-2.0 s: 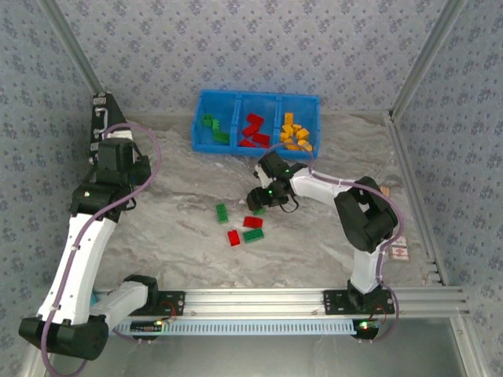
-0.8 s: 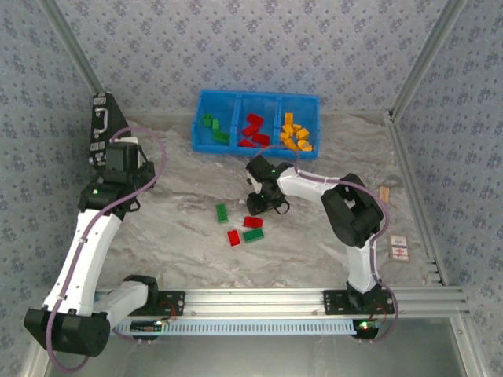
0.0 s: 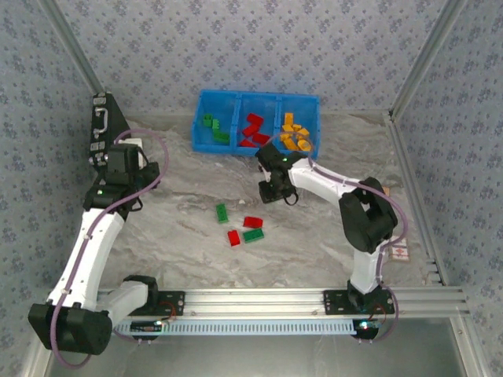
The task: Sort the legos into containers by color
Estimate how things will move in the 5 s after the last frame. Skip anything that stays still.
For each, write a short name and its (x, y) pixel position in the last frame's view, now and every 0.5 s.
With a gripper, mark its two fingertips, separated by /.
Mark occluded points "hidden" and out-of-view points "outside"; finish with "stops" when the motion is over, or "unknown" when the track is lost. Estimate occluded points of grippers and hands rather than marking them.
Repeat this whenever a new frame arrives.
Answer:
robot's left gripper: (131, 171)/(151, 168) (127, 173)/(147, 170) (139, 187)/(157, 182) (152, 193)/(168, 187) (165, 196)/(181, 189) (195, 210)/(210, 203) (216, 210)/(232, 205) (214, 214)/(230, 211) (217, 215)/(225, 214) (220, 182)/(228, 181) (219, 138)/(226, 138)
robot's right gripper: (268, 199)/(276, 196) (253, 158)/(263, 155) (228, 114)/(237, 112) (210, 118)/(223, 114) (208, 119)/(222, 114) (234, 125)/(251, 114) (273, 182)/(291, 173) (289, 197)/(309, 192) (294, 203)/(314, 198) (297, 215)/(317, 212) (291, 232)/(311, 226)

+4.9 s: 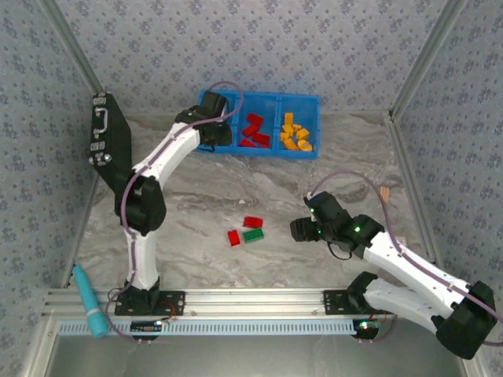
long green lego brick: (253, 235) (253, 235) hidden hidden hidden hidden (256, 236) (258, 235) (260, 234) (262, 233) (264, 233)
robot's left gripper: (218, 140)/(225, 140) (215, 139)/(222, 138) (204, 143)/(219, 142) (178, 123)/(199, 122) (164, 129)/(186, 128) (163, 130)/(185, 128) (163, 130)/(185, 128) (163, 130)/(185, 128) (157, 133)/(180, 131) stops
robot's right gripper: (295, 227)/(316, 223) (278, 237)/(299, 228) (256, 233)/(276, 223) (247, 240)/(268, 229) (241, 243)/(263, 233) (244, 244)/(266, 234) (246, 241)/(266, 233) (248, 232)/(267, 225) (248, 224)/(270, 216) (252, 234)/(274, 226) (257, 235)/(274, 229)

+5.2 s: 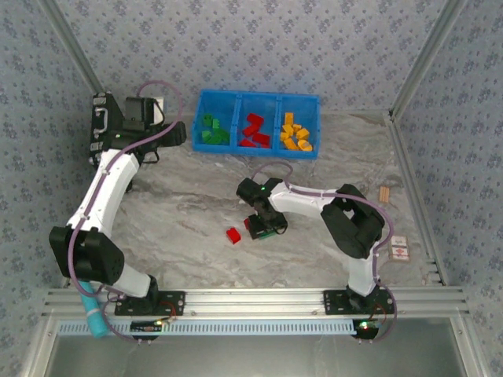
long green lego brick: (266, 232) hidden hidden (215, 134) (215, 134) (215, 134) (215, 134) (215, 134) (215, 134) hidden hidden
robot's left gripper: (157, 133)/(179, 131) (158, 140)/(180, 138) (172, 178)/(193, 181) (212, 204)/(228, 213) (240, 203)/(253, 219) (252, 212)/(262, 229) (250, 216)/(258, 232) (254, 222)/(257, 228) (248, 193)/(253, 198) (246, 131)/(253, 134) (246, 135)/(256, 138)
robot's right gripper: (259, 235)/(275, 229) (253, 190)/(269, 183) (223, 124)/(237, 117) (210, 126)/(224, 117) (209, 121)/(226, 108) (261, 124)/(283, 110) (276, 143)/(302, 131) (289, 145)/(316, 135) (317, 169)/(345, 164) (289, 213)/(312, 209) (268, 227)/(291, 217)

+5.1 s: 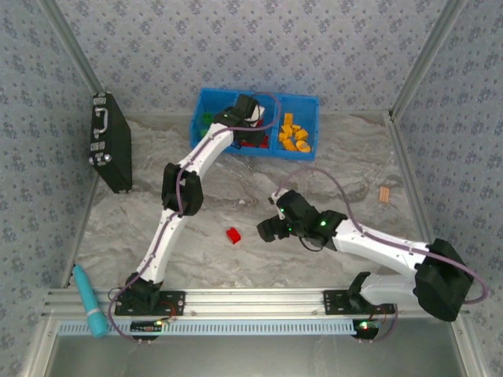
robot's left gripper: (246, 134)/(258, 138) (240, 108)/(254, 114) (198, 82)/(221, 92) (143, 123)/(173, 128) (135, 171)/(164, 174) (135, 177)/(164, 181) (139, 198)/(167, 200) (144, 200)/(171, 202) (148, 192)/(178, 194) (124, 171)/(157, 169) (135, 193)/(163, 189)
robot's right gripper: (263, 226)/(286, 215) (237, 234)/(257, 217) (226, 241)/(244, 223) (224, 242)/(239, 226) (231, 240)/(238, 231) (241, 218)/(247, 212) (257, 135)/(264, 129) (247, 113)/(254, 109) (248, 121)/(259, 114) (249, 127)/(270, 110) (295, 170)/(322, 159)

